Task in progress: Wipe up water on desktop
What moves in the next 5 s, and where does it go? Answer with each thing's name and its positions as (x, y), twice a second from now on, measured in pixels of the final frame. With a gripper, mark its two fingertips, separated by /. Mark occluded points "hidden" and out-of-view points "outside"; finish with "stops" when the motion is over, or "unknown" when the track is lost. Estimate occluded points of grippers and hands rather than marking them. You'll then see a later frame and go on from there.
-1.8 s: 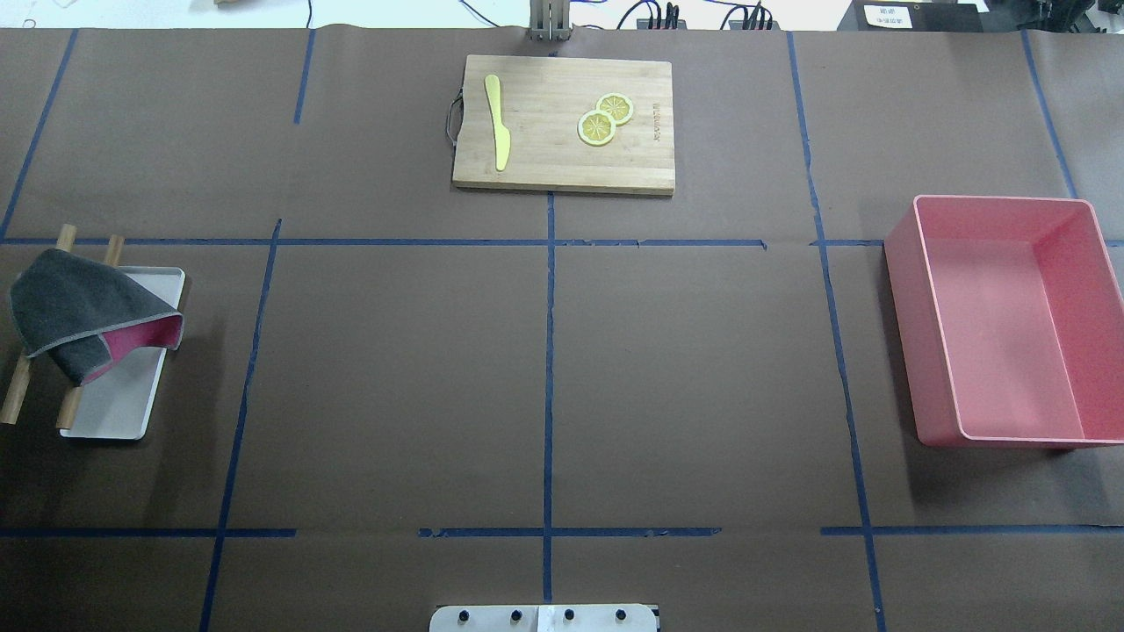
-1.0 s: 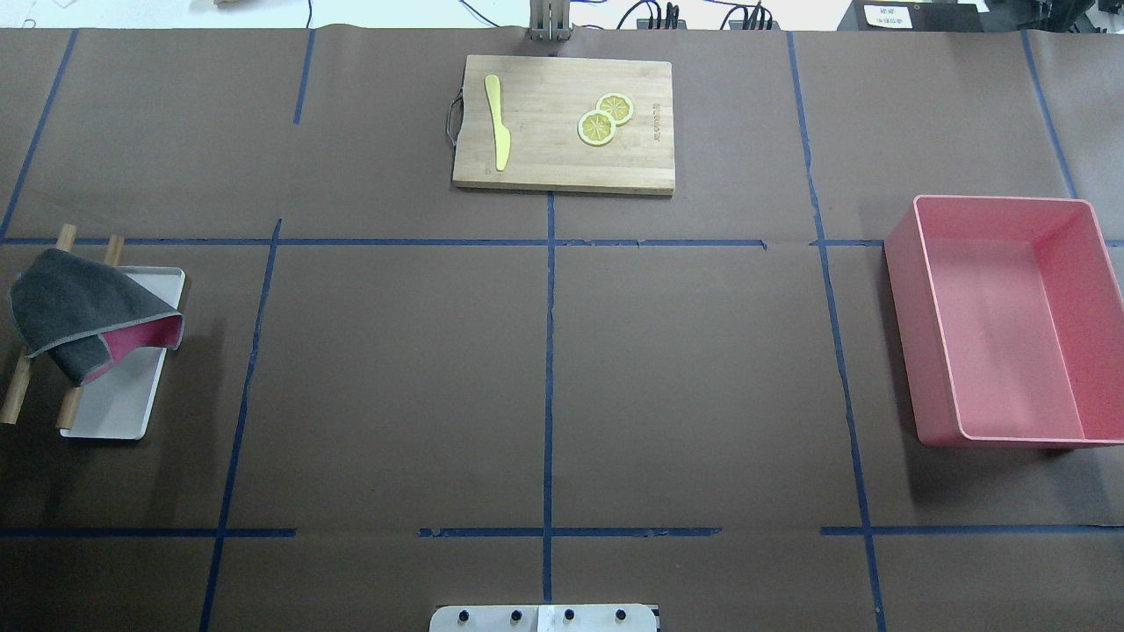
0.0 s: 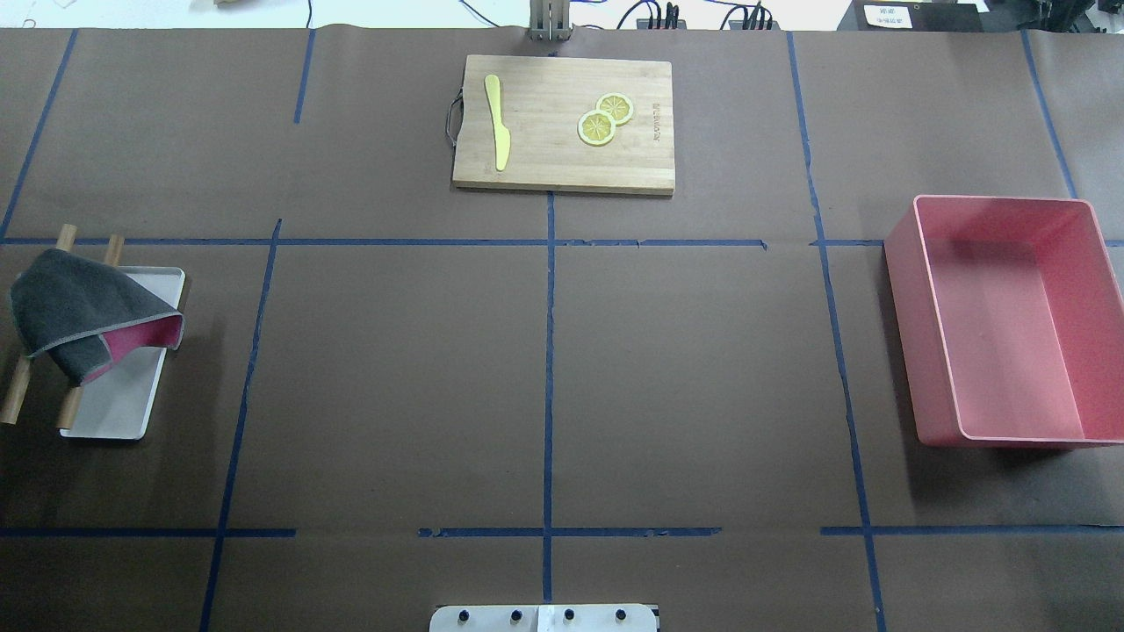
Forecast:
grey and pink cloth: (91, 316) (91, 316) (91, 315) (91, 314) (91, 312) (91, 307) (119, 266) (179, 235) (310, 236) (397, 249) (465, 265)
robot's left gripper: outside outside/(20, 247) outside/(52, 267) outside/(58, 276) (34, 278)/(38, 278) (38, 271)/(39, 271) (50, 248)/(51, 248) (122, 193)/(123, 193) (287, 208)/(287, 207) (389, 219)/(390, 218) (452, 229)/(453, 228)
robot's right gripper: outside outside outside outside outside outside outside (1038, 276)/(1095, 250) (897, 257)/(942, 216) (727, 275)/(767, 218) (603, 299)/(642, 231)

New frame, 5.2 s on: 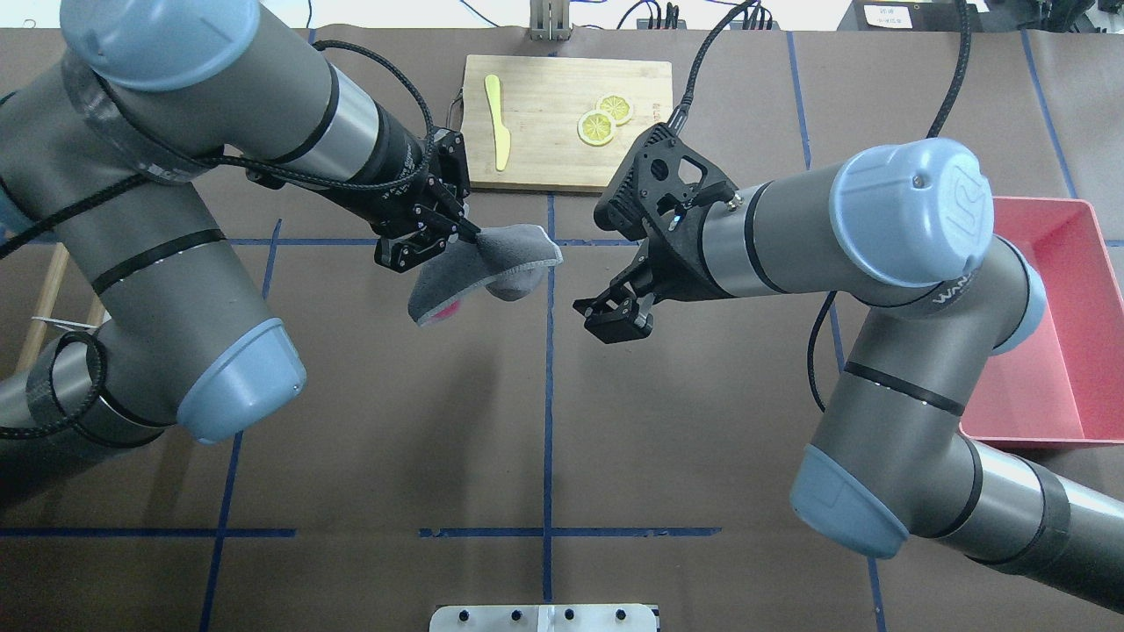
grey and pink cloth: (483, 270) (520, 277) (532, 288) (528, 294) (531, 304) (583, 341) (586, 348) (624, 338) (661, 328) (711, 337) (750, 346)
robot's left gripper: (471, 237)/(471, 236) (511, 243)/(511, 242) (527, 252)/(527, 251) (529, 256)/(530, 255) (527, 262)/(533, 250) (456, 295)/(498, 245) (334, 303)/(408, 267) (151, 271)/(232, 279) outside outside outside
robot's right gripper: (580, 308)/(619, 237) (560, 321)/(599, 249) (558, 323)/(595, 255) (564, 303)/(572, 289) (571, 298)/(571, 297) (586, 307)/(587, 306) (637, 321)/(638, 321) (704, 314)/(705, 314) (736, 304)/(737, 304) (770, 315)/(771, 315) (858, 347)/(859, 347)

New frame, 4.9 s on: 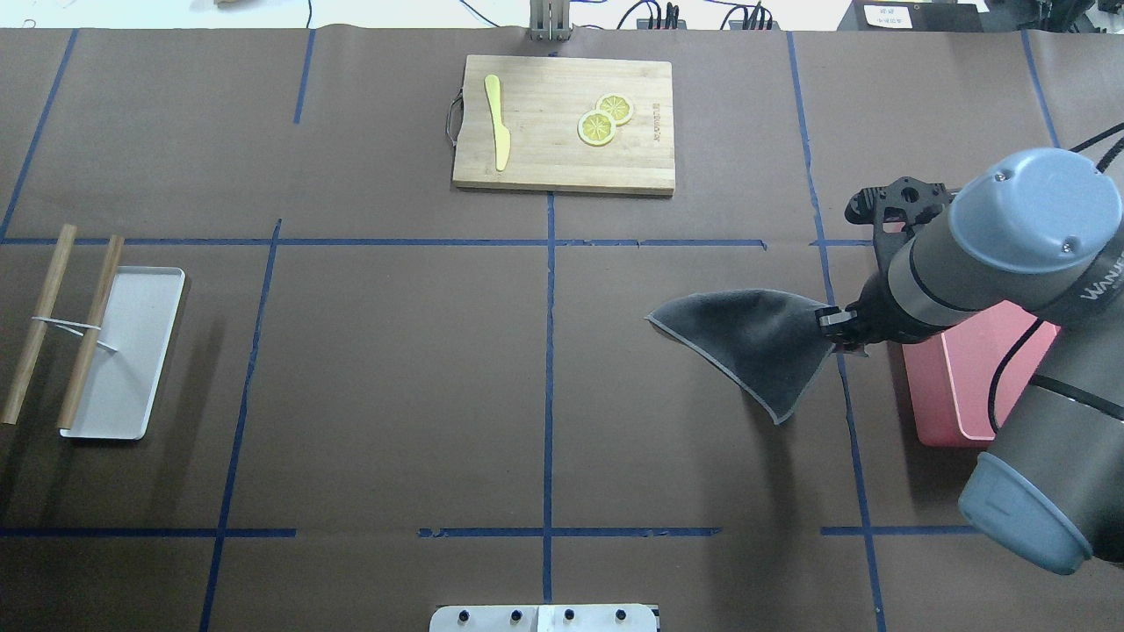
grey and pink cloth: (752, 346) (745, 347) (653, 366) (574, 382) (595, 375) (678, 369) (756, 349) (874, 280) (992, 224) (1053, 244) (1072, 277)
robot's right gripper: (844, 341)/(846, 341) (795, 358)/(796, 358) (611, 367)/(612, 367) (518, 375)/(519, 375) (621, 373)/(622, 373) (774, 365)/(775, 365) (846, 334)/(847, 334) (927, 260)/(928, 260) (1079, 181)/(1081, 181) outside outside

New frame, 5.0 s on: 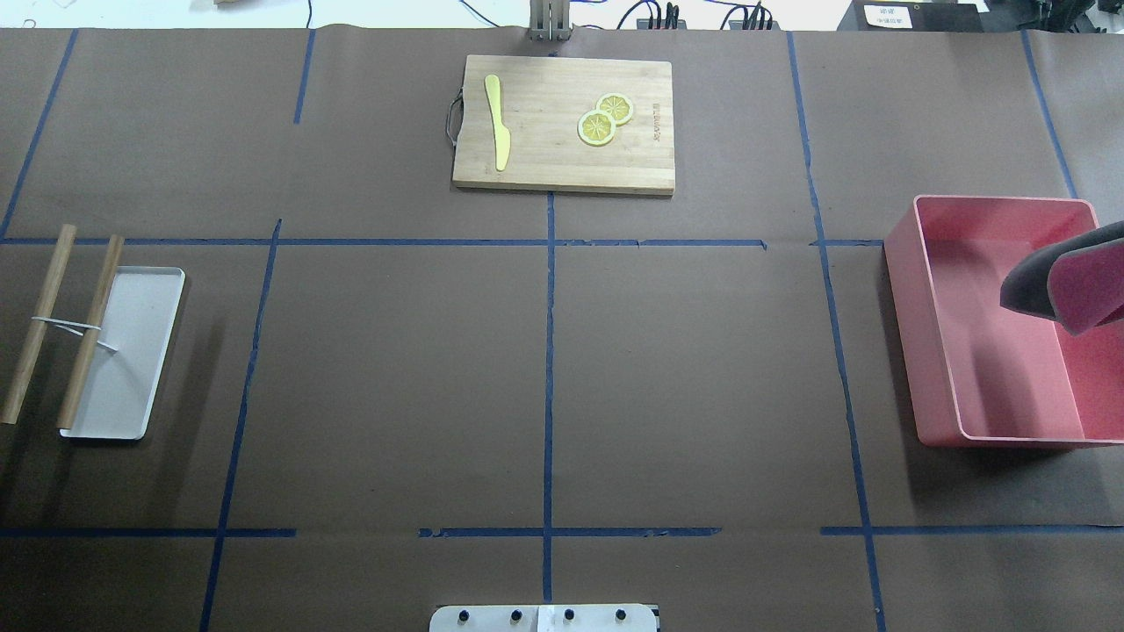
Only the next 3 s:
grey and pink cloth: (1073, 279) (1054, 287) (1009, 345) stops

